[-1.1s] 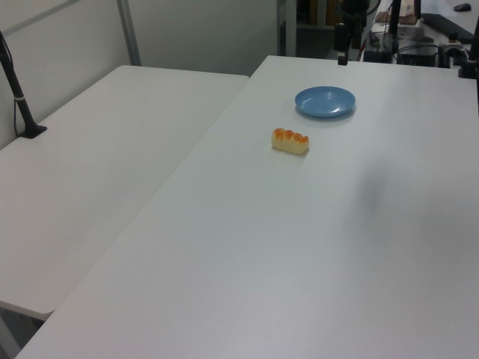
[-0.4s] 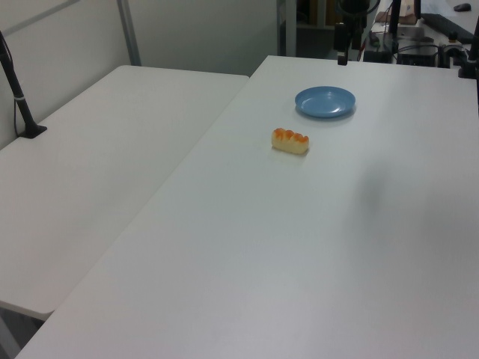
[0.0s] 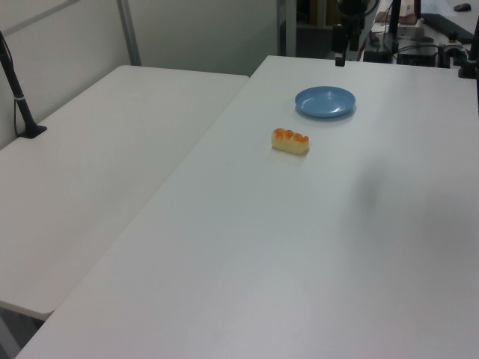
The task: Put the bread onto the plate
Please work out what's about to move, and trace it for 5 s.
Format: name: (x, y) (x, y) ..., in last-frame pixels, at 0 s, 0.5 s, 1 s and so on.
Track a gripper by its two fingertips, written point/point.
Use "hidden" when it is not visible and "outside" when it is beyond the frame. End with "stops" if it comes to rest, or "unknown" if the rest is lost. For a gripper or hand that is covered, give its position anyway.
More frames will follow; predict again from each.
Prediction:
golden bread roll: (290, 141) (290, 141) (290, 141) (290, 141) (290, 141) (290, 141) (289, 140) (289, 137) (307, 101) (324, 90) (322, 99)
gripper: (354, 51)/(341, 66) (349, 57)/(335, 71) (338, 70)/(322, 83) (321, 96)/(306, 110) (315, 111)/(299, 124) (305, 121)/(288, 132) (299, 136)/(282, 148) (295, 143)/(288, 148) (311, 103)/(306, 108) (329, 90)/(326, 96) (327, 97)/(323, 108)

